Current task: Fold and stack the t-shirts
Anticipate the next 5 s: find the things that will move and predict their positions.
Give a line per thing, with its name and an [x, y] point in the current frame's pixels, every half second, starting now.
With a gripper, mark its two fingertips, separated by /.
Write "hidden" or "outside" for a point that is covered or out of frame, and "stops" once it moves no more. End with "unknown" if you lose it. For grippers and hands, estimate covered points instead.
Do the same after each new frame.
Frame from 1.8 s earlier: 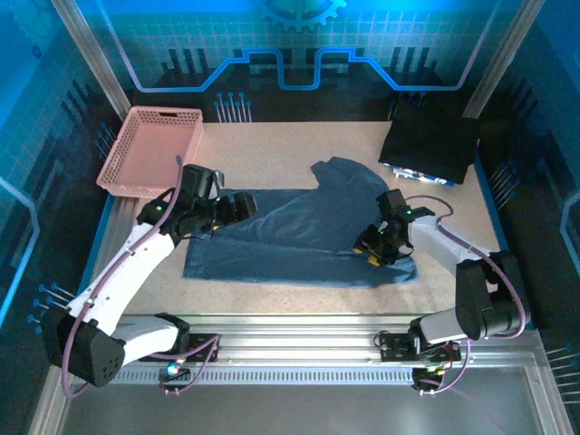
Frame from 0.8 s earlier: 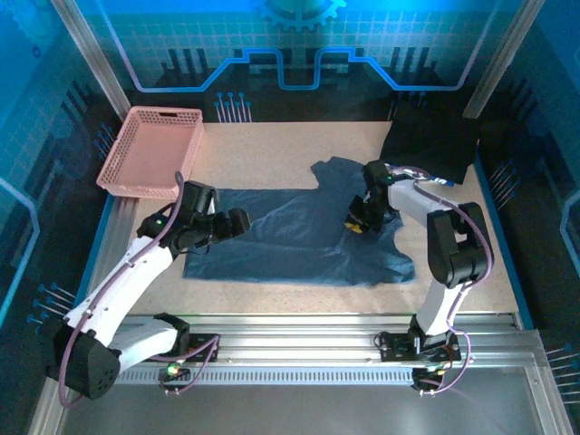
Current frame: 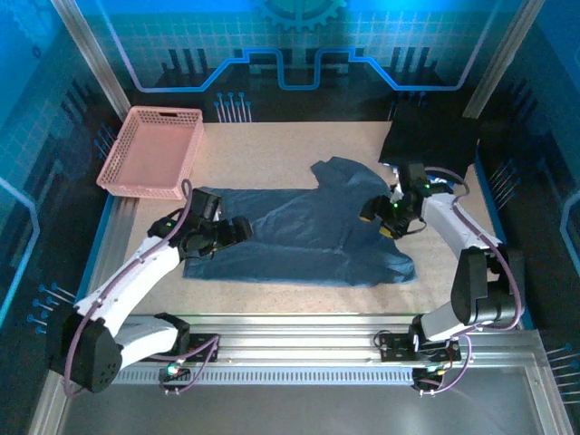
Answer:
blue t-shirt: [310, 231] [312, 233] [314, 245] stops
robot's left gripper: [219, 243]/[246, 232] [226, 263]/[241, 255] [221, 283]/[235, 274] [232, 208]/[255, 194] [224, 199]/[244, 187] [216, 198]/[235, 187] [216, 201]/[235, 190] [205, 199]/[224, 191] [203, 195]/[219, 188] [211, 195]/[211, 195] [207, 193]/[207, 193]
robot's right gripper: [363, 218]/[379, 230] [376, 259]/[384, 264] [380, 270]/[392, 278] [368, 168]/[387, 175] [343, 169]/[358, 169] [345, 173]/[359, 172] [353, 171]/[356, 171] [360, 161]/[360, 161] [352, 167]/[353, 167] [355, 163]/[355, 163] [364, 157]/[364, 157]

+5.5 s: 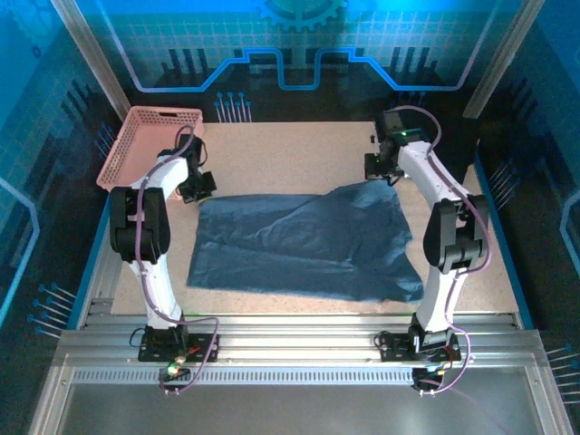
blue t-shirt: [311, 243] [306, 247] [306, 255] [306, 258] [306, 261] [306, 262] [306, 262] [306, 263] [304, 265] stops
robot's left gripper: [205, 197]/[205, 197] [200, 200]/[201, 200] [197, 208]/[198, 208] [196, 223]/[196, 223] [191, 237]/[198, 234] [203, 218]/[226, 207] [230, 220]/[244, 213] [221, 246]/[234, 239] [212, 254]/[231, 243] [228, 234]/[247, 223] [232, 236]/[251, 226]
robot's right gripper: [375, 175]/[376, 175] [389, 193]/[389, 193] [395, 219]/[396, 219] [395, 245]/[396, 245] [389, 271]/[396, 274] [374, 245]/[396, 254] [357, 244]/[375, 248] [358, 245]/[375, 249] [360, 246]/[378, 251] [348, 250]/[363, 252] [350, 255]/[351, 255]

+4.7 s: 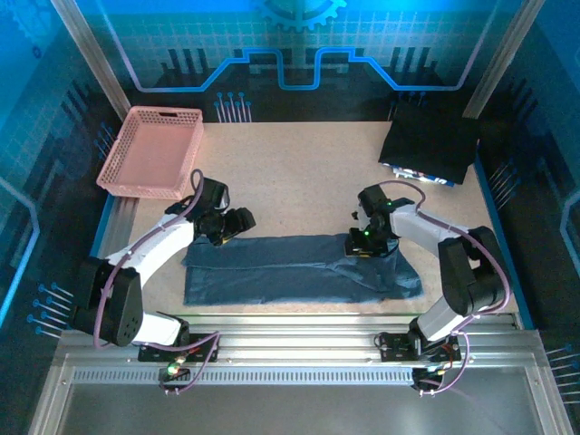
blue t-shirt: [302, 268] [302, 268] [302, 268] [302, 268] [302, 269] [303, 269] [291, 239] [284, 215] [292, 215] [303, 212] [308, 207]
robot's left gripper: [231, 235]/[251, 225] [232, 238]/[252, 228] [242, 237]/[262, 229] [256, 232]/[276, 225] [257, 231]/[277, 224] [248, 235]/[259, 231] [232, 235]/[240, 230] [236, 246]/[246, 240] [253, 258]/[264, 251] [285, 255]/[295, 248] [270, 279]/[282, 269]
robot's right gripper: [349, 253]/[358, 254] [343, 260]/[344, 260] [331, 283]/[348, 282] [355, 277]/[373, 280] [371, 280]/[390, 285] [370, 280]/[375, 282] [353, 229]/[358, 231] [313, 147]/[323, 158] [319, 126]/[334, 138] [312, 194]/[327, 202] [305, 187]/[321, 195]

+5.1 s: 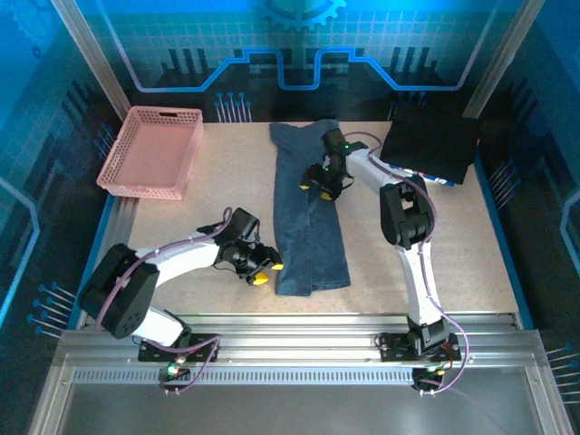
blue t-shirt: [309, 206] [309, 206] [309, 206] [309, 206] [315, 215] [316, 204] [317, 194] [318, 188] stops
robot's left gripper: [267, 278]/[280, 268] [275, 289]/[287, 281] [277, 290]/[284, 286] [282, 288]/[283, 288] [288, 288]/[288, 288] [291, 264]/[292, 263] [295, 201]/[295, 201] [292, 195]/[292, 195] [289, 154]/[306, 143] [276, 223]/[291, 212] [287, 249]/[299, 238]
robot's right gripper: [304, 188]/[321, 196] [327, 238]/[345, 246] [337, 280]/[354, 287] [342, 279]/[343, 279] [351, 292]/[351, 292] [349, 267]/[349, 267] [346, 207]/[347, 207] [346, 198]/[347, 199] [347, 147]/[358, 158] [351, 220]/[364, 233] [346, 233]/[356, 245]

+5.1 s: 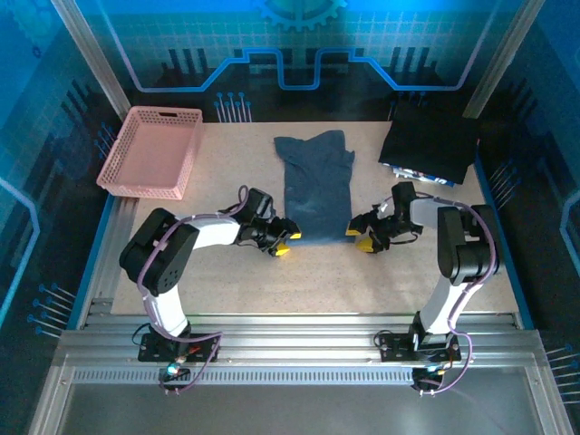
blue t-shirt: [318, 188] [318, 188] [321, 227] [319, 220] [318, 213] [318, 208] [318, 205] [318, 205] [317, 204] [317, 186] [341, 160]
robot's left gripper: [289, 247]/[299, 237] [295, 237]/[296, 236] [290, 275]/[291, 274] [290, 229]/[291, 228] [296, 190]/[297, 189] [293, 171]/[304, 158] [263, 175]/[281, 158] [244, 206]/[263, 189] [216, 212]/[233, 193] [214, 232]/[231, 213] [214, 233]/[231, 214]
robot's right gripper: [346, 233]/[356, 245] [347, 235]/[347, 235] [354, 274]/[355, 275] [353, 224]/[353, 224] [352, 194]/[352, 194] [350, 167]/[360, 178] [347, 199]/[365, 210] [335, 202]/[353, 212] [337, 204]/[349, 207] [330, 180]/[331, 180] [354, 138]/[354, 138]

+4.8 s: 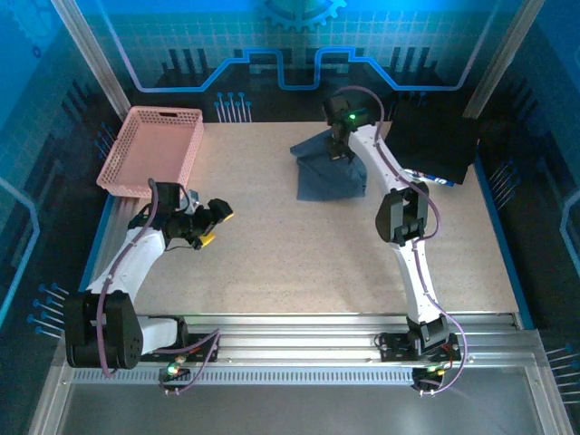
blue t-shirt: [330, 166] [358, 152] [386, 138] [411, 126] [424, 123] [428, 127] [426, 128] stops
robot's left gripper: [214, 234]/[231, 214] [214, 233]/[231, 214] [215, 235]/[232, 215] [214, 238]/[232, 218] [212, 237]/[230, 218] [208, 240]/[228, 220] [205, 241]/[225, 222] [208, 232]/[228, 213] [201, 192]/[224, 176] [173, 216]/[203, 209] [184, 212]/[212, 208]
robot's right gripper: [343, 152]/[344, 152] [374, 128]/[375, 128] [405, 111]/[406, 111] [431, 112]/[432, 112] [448, 114]/[448, 114] [455, 123]/[456, 123] [447, 120]/[468, 125] [439, 124]/[471, 137] [417, 206]/[448, 218] [400, 217]/[431, 224] [383, 207]/[414, 208]

